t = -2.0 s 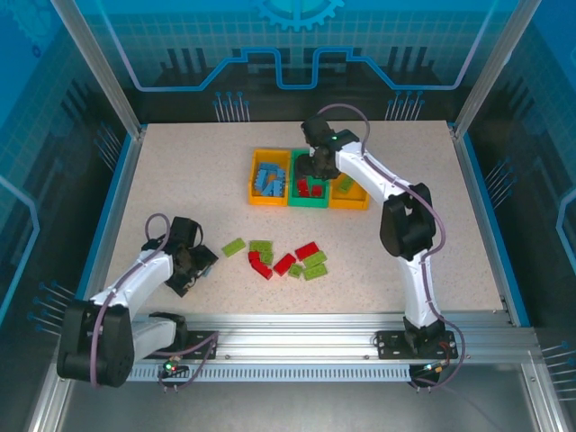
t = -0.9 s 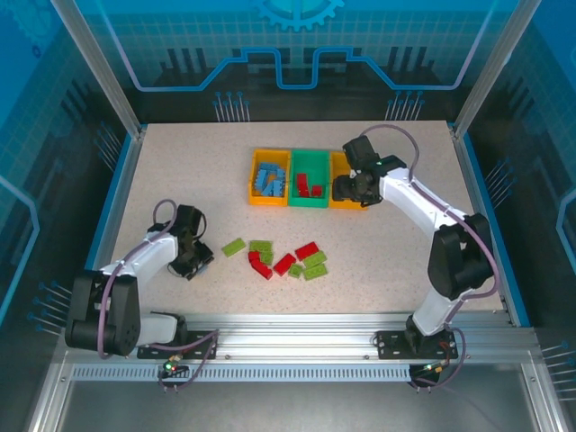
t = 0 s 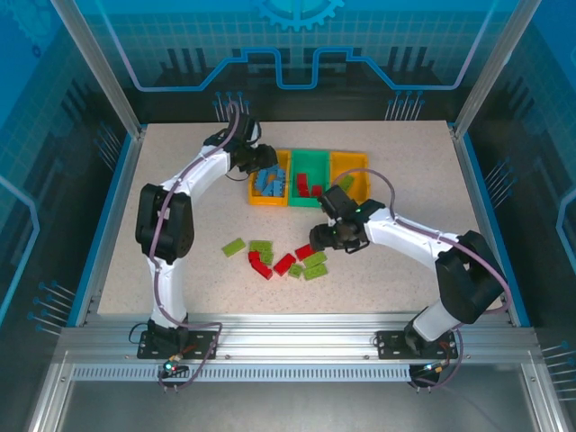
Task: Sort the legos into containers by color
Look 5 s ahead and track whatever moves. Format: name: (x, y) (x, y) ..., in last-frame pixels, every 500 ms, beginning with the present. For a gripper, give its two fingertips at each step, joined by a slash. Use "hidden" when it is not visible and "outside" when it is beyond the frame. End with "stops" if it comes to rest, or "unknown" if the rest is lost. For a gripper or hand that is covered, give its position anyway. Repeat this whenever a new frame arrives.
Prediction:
long green lego brick: (315, 272) (315, 272) hidden hidden hidden hidden hidden (350, 190) stops
long green lego brick: (260, 246) (260, 246) (260, 246) (260, 246) (260, 246) (260, 246) (260, 246) (260, 246) hidden (263, 247) (300, 240)
robot's left gripper: (262, 165)/(273, 162) (257, 168)/(282, 161) (251, 172)/(278, 163) (248, 182)/(275, 173) (245, 187)/(272, 178) (243, 193)/(270, 183) (240, 222)/(268, 214) (248, 238)/(277, 233) (245, 252)/(274, 248) (254, 247)/(271, 246) (274, 210)/(291, 208)
robot's right gripper: (317, 243)/(339, 241) (303, 271)/(329, 264) (304, 279)/(329, 271) (310, 281)/(332, 271) (316, 280)/(333, 272) (333, 240)/(351, 237) (340, 191)/(357, 190) (337, 188)/(359, 186) (336, 183)/(362, 182) (357, 189)/(384, 190) (362, 217)/(388, 221)

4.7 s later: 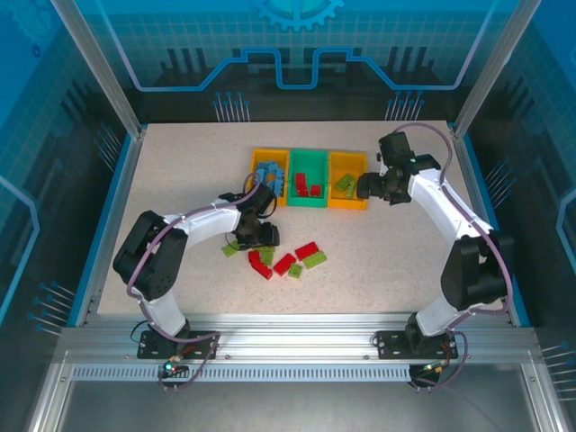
long green lego brick: (263, 247) (324, 235) (361, 229) (363, 230) (366, 232) hidden hidden (351, 183) stops
robot's left gripper: (255, 246)/(272, 244) (296, 185)/(312, 182) (295, 198)/(314, 195) (263, 213)/(292, 207) (241, 220)/(270, 213) (240, 236)/(269, 230) (236, 241)/(265, 233) (228, 250)/(257, 240) (225, 254)/(254, 244) stops
robot's right gripper: (364, 192)/(392, 195) (362, 228)/(389, 232) (355, 225)/(380, 231) (351, 226)/(372, 233) (359, 230)/(368, 232) (342, 182)/(350, 183) (328, 189)/(355, 189) (300, 252)/(326, 241) (295, 258)/(320, 247) (296, 254)/(317, 245) (301, 253)/(322, 243)

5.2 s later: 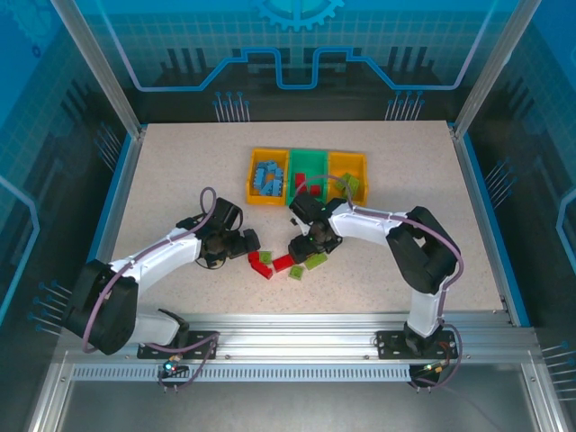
long green lego brick: hidden hidden (231, 248) (231, 249) (230, 249) (230, 249) (216, 204) (209, 182) (209, 182) (209, 182) hidden
robot's left gripper: (223, 257)/(252, 246) (221, 258)/(250, 246) (223, 255)/(251, 244) (222, 256)/(249, 245) (222, 256)/(244, 249) (224, 255)/(242, 249) (248, 235)/(263, 231) (234, 230)/(261, 221) (206, 196)/(230, 185) (199, 186)/(219, 180) (206, 184)/(214, 183)
robot's right gripper: (299, 257)/(320, 246) (302, 256)/(320, 247) (316, 245)/(333, 239) (319, 201)/(337, 198) (304, 177)/(324, 177) (303, 177)/(328, 178) (348, 182)/(375, 188) (353, 194)/(379, 200) (351, 193)/(378, 199) (352, 196)/(379, 202) (360, 197)/(387, 203)

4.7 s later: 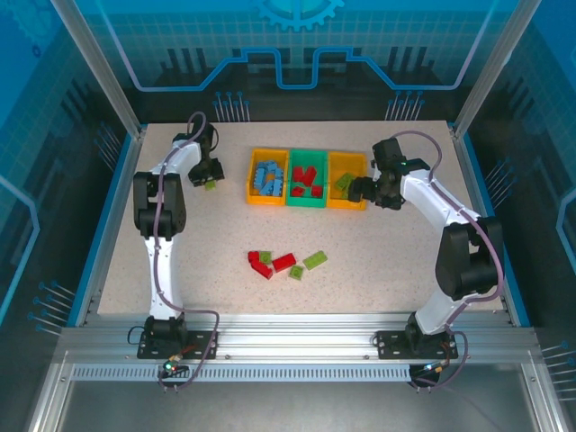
long green lego brick: (209, 182) hidden hidden (338, 183) hidden hidden (342, 180) stops
long green lego brick: (315, 260) (315, 260) (315, 260) (315, 260) (315, 260) (315, 260) (315, 260) (320, 251) (327, 240) (334, 229) (343, 177)
robot's left gripper: (203, 184)/(216, 180) (211, 189)/(218, 187) (257, 167)/(264, 165) (335, 178)/(342, 178) (336, 180)/(359, 177) (315, 177)/(342, 173) (251, 210)/(280, 204) (229, 223)/(258, 217) (216, 229)/(245, 222) (215, 239)/(244, 231) (226, 261)/(254, 249)
robot's right gripper: (355, 198)/(382, 203) (369, 195)/(396, 203) (377, 196)/(403, 206) (378, 199)/(403, 209) (377, 200)/(401, 211) (337, 223)/(363, 229) (317, 250)/(341, 265) (302, 253)/(320, 269) (313, 261)/(321, 268) (331, 224)/(340, 228) (339, 171)/(350, 172)

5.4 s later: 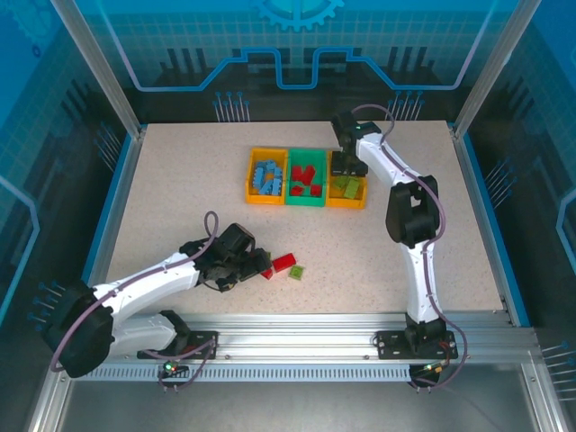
long red lego brick: (262, 269) (262, 269) (263, 271) (261, 268) (286, 209) (302, 188) (313, 178) stops
robot's left gripper: (236, 280)/(264, 266) (244, 281)/(268, 266) (257, 273)/(270, 265) (257, 267)/(265, 263) (280, 211)/(287, 207) (303, 167)/(311, 165) (298, 170)/(323, 161) (286, 178)/(312, 167) (271, 189)/(297, 177) (248, 209)/(276, 199) (259, 244)/(290, 245)
robot's right gripper: (338, 174)/(354, 175) (335, 174)/(359, 176) (351, 192)/(377, 194) (355, 200)/(382, 203) (330, 229)/(356, 228) (300, 270)/(323, 252) (296, 287)/(315, 264) (292, 284)/(304, 264) (297, 279)/(302, 270) (320, 228)/(327, 223) (340, 187)/(348, 187)

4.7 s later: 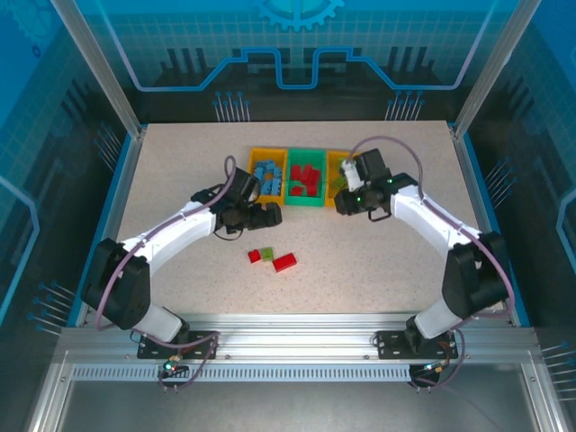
long red lego brick: (284, 262) (284, 262) (284, 262) (284, 262) (284, 262) hidden hidden (303, 186) stops
robot's left gripper: (246, 225)/(275, 219) (258, 256)/(289, 253) (267, 275)/(298, 267) (275, 271)/(304, 261) (275, 270)/(296, 264) (290, 250)/(309, 246) (294, 183)/(312, 180) (289, 180)/(318, 177) (258, 176)/(289, 169) (210, 236)/(239, 222) (195, 249)/(223, 232)
robot's right gripper: (339, 205)/(347, 203) (339, 184)/(350, 184) (333, 182)/(356, 183) (337, 179)/(361, 180) (347, 183)/(371, 185) (348, 185)/(372, 187) (352, 199)/(377, 201) (342, 223)/(366, 221) (298, 255)/(322, 247) (268, 263)/(291, 252) (262, 266)/(284, 254)

